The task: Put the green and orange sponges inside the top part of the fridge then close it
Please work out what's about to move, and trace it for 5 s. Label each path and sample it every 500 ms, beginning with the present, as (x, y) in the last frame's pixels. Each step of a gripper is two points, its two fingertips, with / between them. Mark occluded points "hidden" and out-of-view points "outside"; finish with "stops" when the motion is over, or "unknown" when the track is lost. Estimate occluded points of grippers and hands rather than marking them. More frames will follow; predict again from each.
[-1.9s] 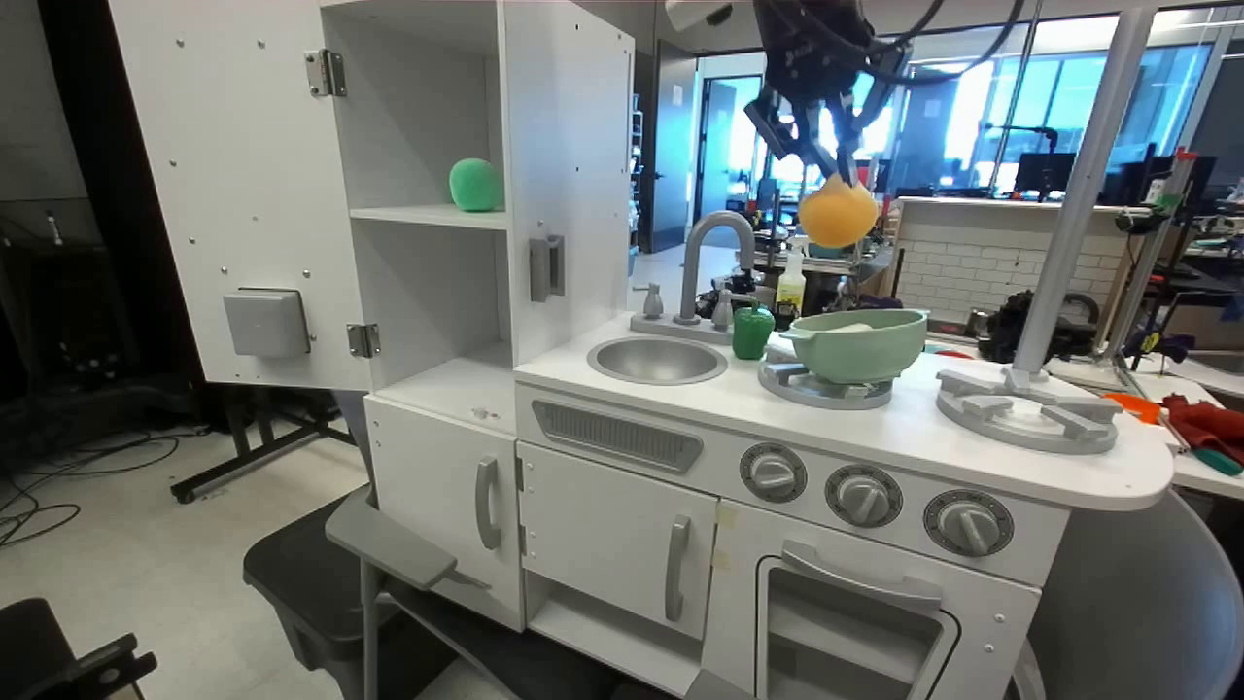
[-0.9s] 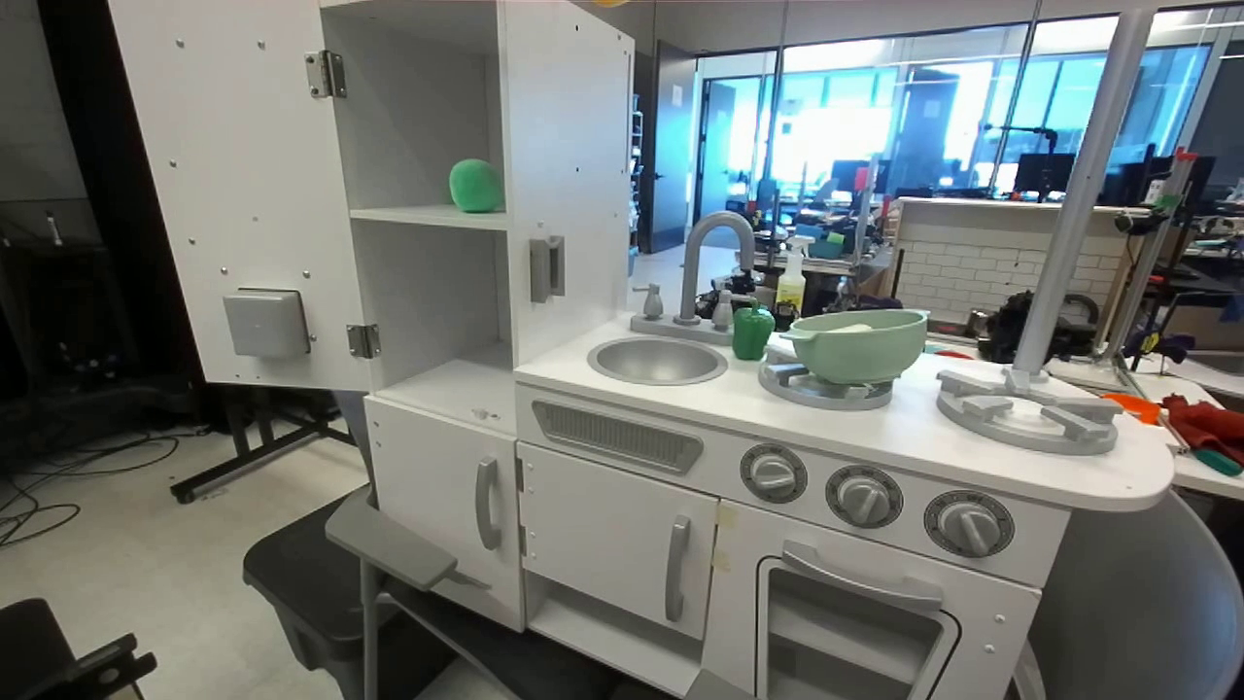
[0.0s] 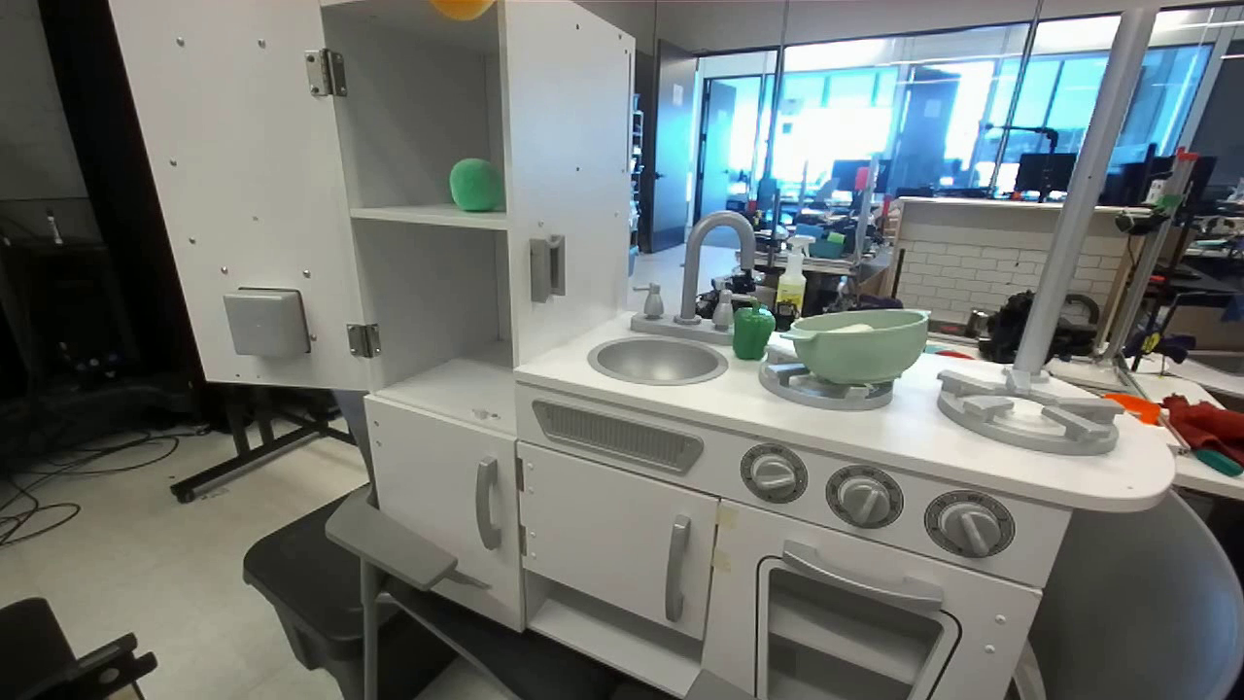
orange sponge: (461, 0) (367, 0) (321, 33) (344, 83) (374, 104) (418, 134) (478, 185) hidden hidden hidden hidden
white fridge door with dispenser: (249, 189) (249, 189) (249, 189) (257, 187) (282, 182) (295, 179) (293, 179) (275, 183) (259, 187) stops
gripper: outside outside (325, 13)/(313, 14) (348, 70)/(339, 72) (375, 84)/(368, 86) (409, 84)/(395, 94) (439, 84)/(400, 117) (384, 91)/(334, 132) (251, 6)/(174, 42) outside outside

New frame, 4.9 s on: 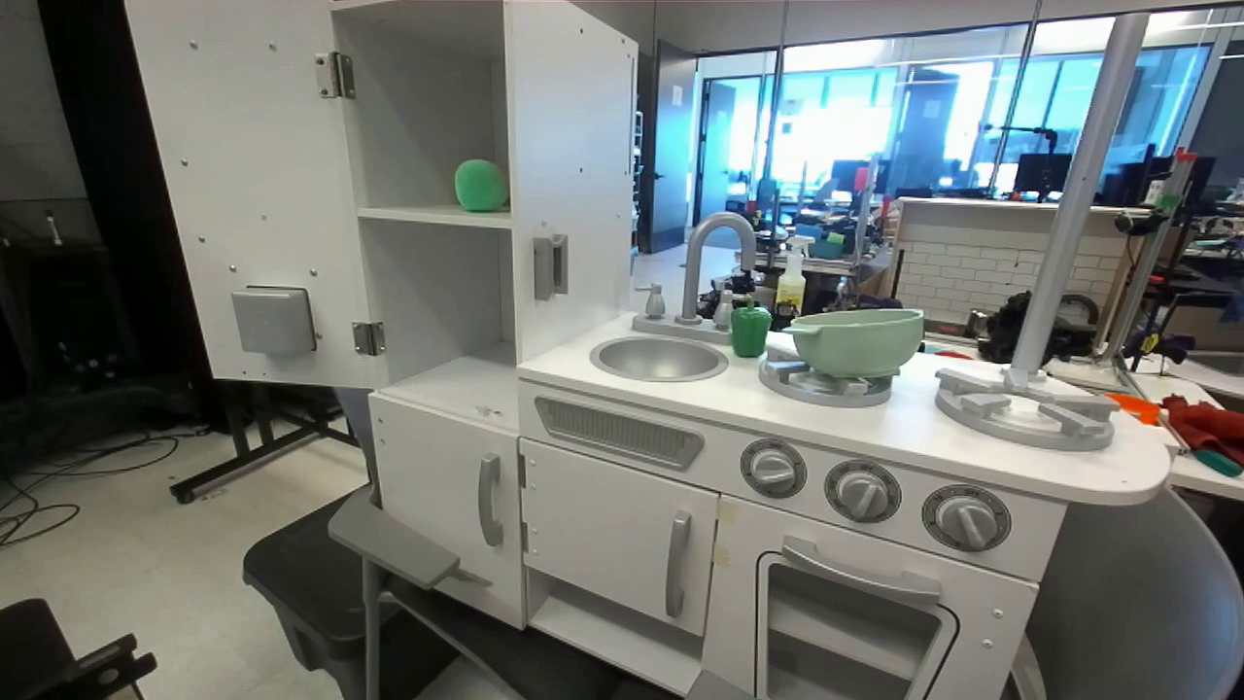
white fridge door with dispenser: (259, 187) (259, 187) (259, 187) (259, 187) (234, 193) (230, 205) (373, 217) (397, 208) (420, 199) stops
gripper: outside outside outside outside outside outside outside outside outside outside outside/(189, 15)

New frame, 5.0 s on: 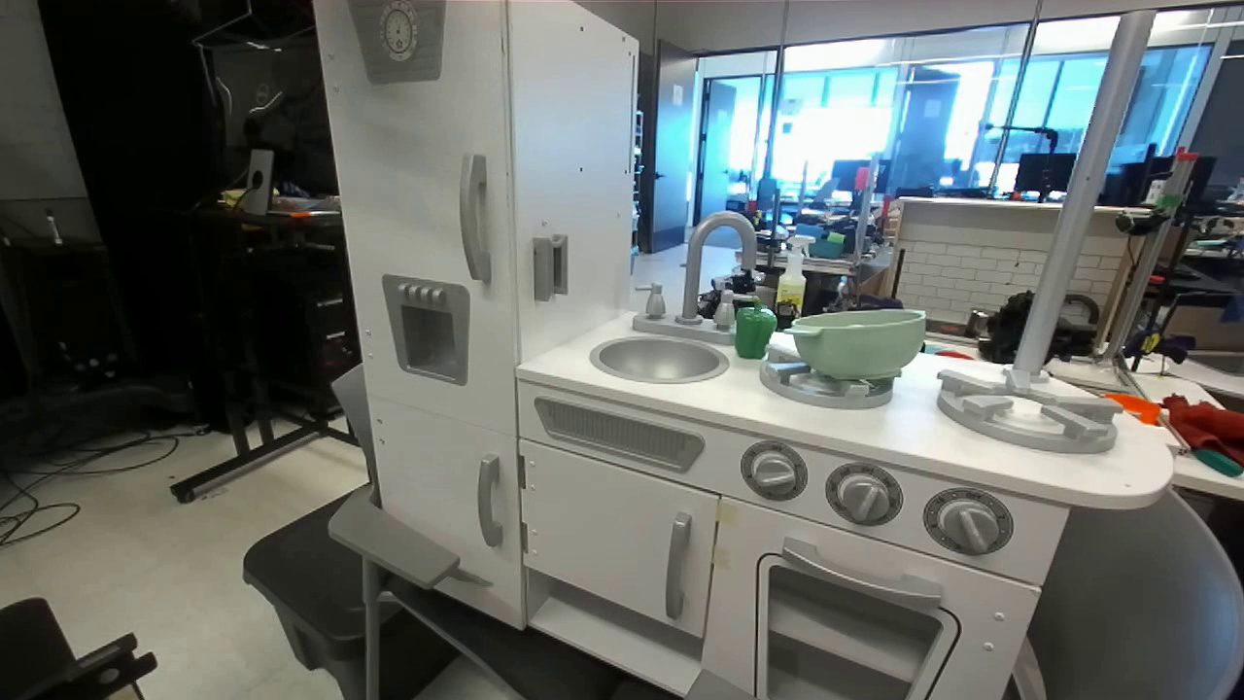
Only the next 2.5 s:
gripper: outside/(189, 15) (302, 72)/(202, 103) (310, 145)/(224, 180) (277, 170)/(198, 202) (157, 186)/(64, 210) outside

